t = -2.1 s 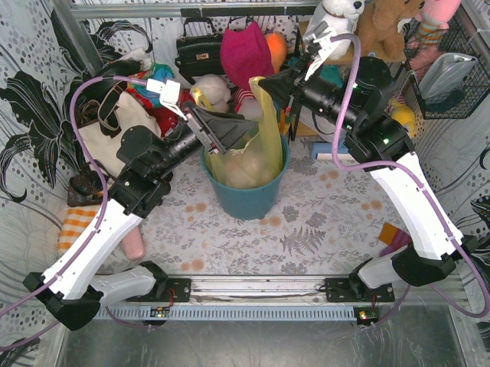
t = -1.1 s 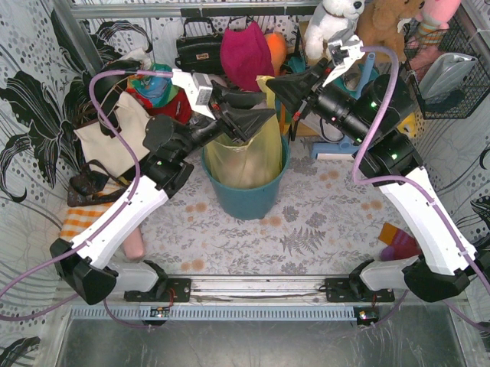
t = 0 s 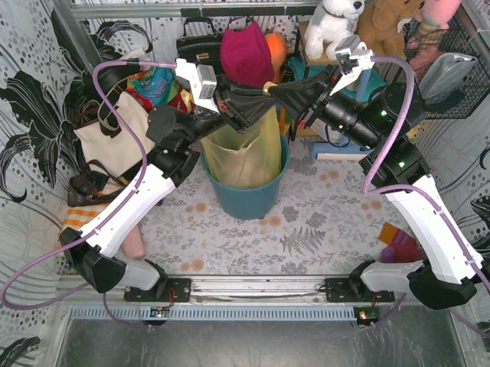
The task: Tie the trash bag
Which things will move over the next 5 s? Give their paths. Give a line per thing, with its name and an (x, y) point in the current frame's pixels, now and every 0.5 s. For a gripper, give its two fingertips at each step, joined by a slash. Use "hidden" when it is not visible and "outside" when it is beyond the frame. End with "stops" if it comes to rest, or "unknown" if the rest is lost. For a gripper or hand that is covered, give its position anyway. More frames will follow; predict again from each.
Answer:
robot's left gripper: (276, 88)/(278, 93) (277, 91)/(277, 91) (277, 91)/(277, 91) (277, 91)/(277, 91) (271, 82)/(277, 95) (271, 74)/(278, 88) (274, 77)/(278, 85) (277, 81)/(277, 81) (269, 113)/(269, 113) (267, 138)/(267, 138) (261, 154)/(261, 154)
robot's right gripper: (271, 87)/(271, 87) (272, 88)/(273, 86) (271, 88)/(276, 83) (273, 82)/(273, 82) (273, 81)/(273, 81) (274, 80)/(274, 80) (274, 80)/(274, 80) (272, 81)/(275, 78) (248, 72)/(258, 58) (220, 98)/(229, 78) (216, 103)/(225, 75)

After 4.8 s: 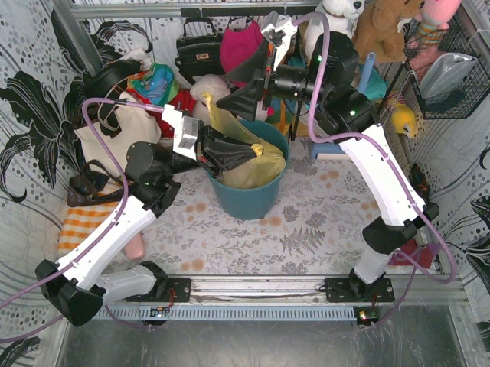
robot's left gripper: (263, 149)/(263, 149) (260, 159)/(260, 159) (259, 161)/(259, 161) (259, 160)/(259, 160) (259, 160)/(259, 160) (264, 145)/(264, 145) (261, 121)/(261, 121) (262, 127)/(262, 127) stops
robot's right gripper: (218, 101)/(227, 76) (213, 103)/(221, 74) (205, 105)/(206, 79) (204, 109)/(202, 92) (203, 102)/(203, 98) (204, 85)/(204, 85) (223, 75)/(223, 75) (225, 89)/(231, 79) (224, 93)/(231, 82) (225, 88)/(227, 85) (221, 89)/(228, 79)

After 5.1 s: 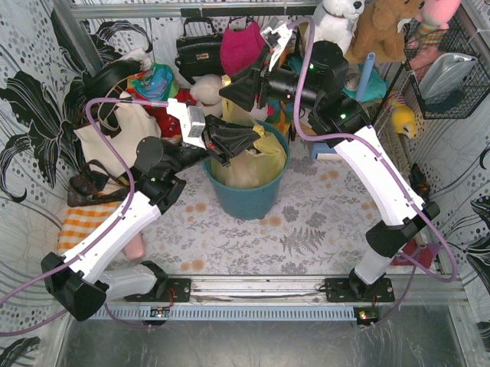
robot's right gripper: (221, 89)/(228, 79) (225, 76)/(226, 76) (223, 85)/(230, 75) (225, 87)/(228, 82) (227, 85)/(230, 80) (230, 85)/(237, 75) (226, 87)/(233, 79) (227, 85)/(231, 79) (227, 84)/(232, 78) (235, 80)/(241, 73) (228, 86)/(237, 77)

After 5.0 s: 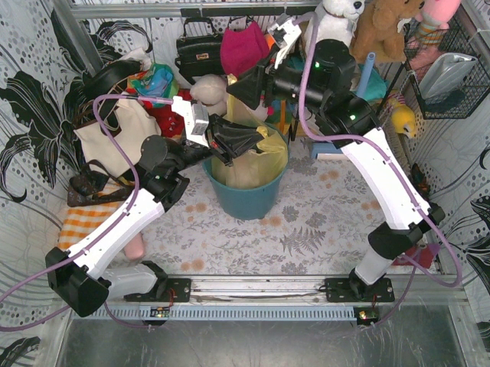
robot's left gripper: (267, 130)/(267, 130) (267, 130)/(267, 130) (267, 130)/(267, 130) (267, 130)/(267, 130) (267, 130)/(267, 130) (261, 120)/(261, 120) (250, 115)/(250, 115) (248, 112)/(248, 112) (253, 116)/(253, 116) (256, 120)/(256, 120) (258, 123)/(258, 123)
robot's right gripper: (229, 86)/(238, 77) (228, 86)/(232, 81) (232, 86)/(237, 80) (238, 81)/(239, 81) (237, 80)/(237, 80) (247, 92)/(247, 92) (260, 124)/(260, 124) (263, 143)/(263, 143) (242, 154)/(242, 154) (234, 153)/(234, 153) (256, 149)/(256, 149)

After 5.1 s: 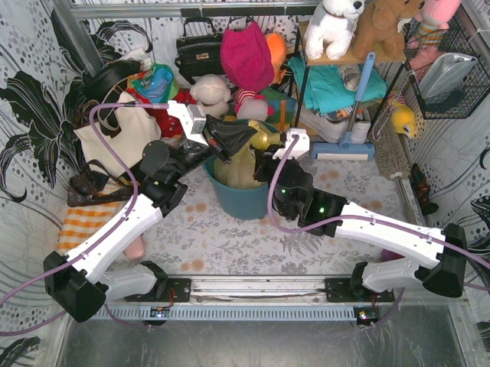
robot's left gripper: (258, 124)/(258, 124) (260, 129)/(260, 129) (261, 132)/(261, 132) (235, 113)/(248, 126) (231, 121)/(247, 125) (244, 125)/(253, 129) (256, 131)/(256, 131) (247, 146)/(247, 146) (247, 162)/(247, 162) (247, 171)/(247, 171) (227, 151)/(235, 157)
robot's right gripper: (258, 149)/(258, 149) (265, 142)/(265, 142) (259, 142)/(259, 142) (266, 139)/(266, 139) (267, 139)/(267, 139) (266, 141)/(266, 141) (266, 141)/(266, 141) (256, 137)/(256, 137) (254, 131)/(254, 131) (239, 133)/(239, 133) (227, 137)/(227, 137)

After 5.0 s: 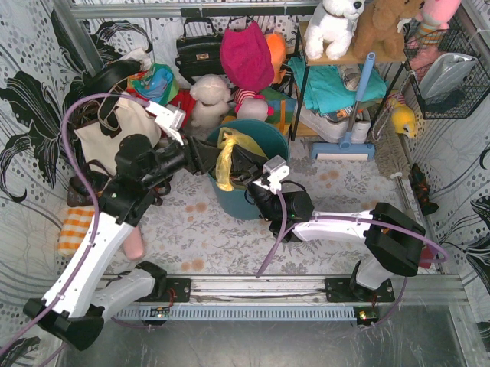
robot's left gripper: (218, 146)/(227, 151) (207, 130)/(219, 132) (217, 127)/(228, 130) (224, 137)/(233, 140) (228, 134)/(229, 134) (230, 134)/(230, 134) (233, 127)/(233, 127) (238, 131)/(238, 131) (241, 137)/(241, 137) (244, 138)/(244, 138) (243, 132)/(243, 132)
robot's right gripper: (226, 138)/(226, 138) (224, 139)/(224, 139) (224, 139)/(224, 139) (222, 140)/(222, 140) (222, 140)/(222, 140) (222, 143)/(227, 140) (246, 152)/(257, 144) (238, 148)/(254, 141) (248, 133)/(261, 134) (246, 136)/(248, 136) (241, 151)/(241, 151)

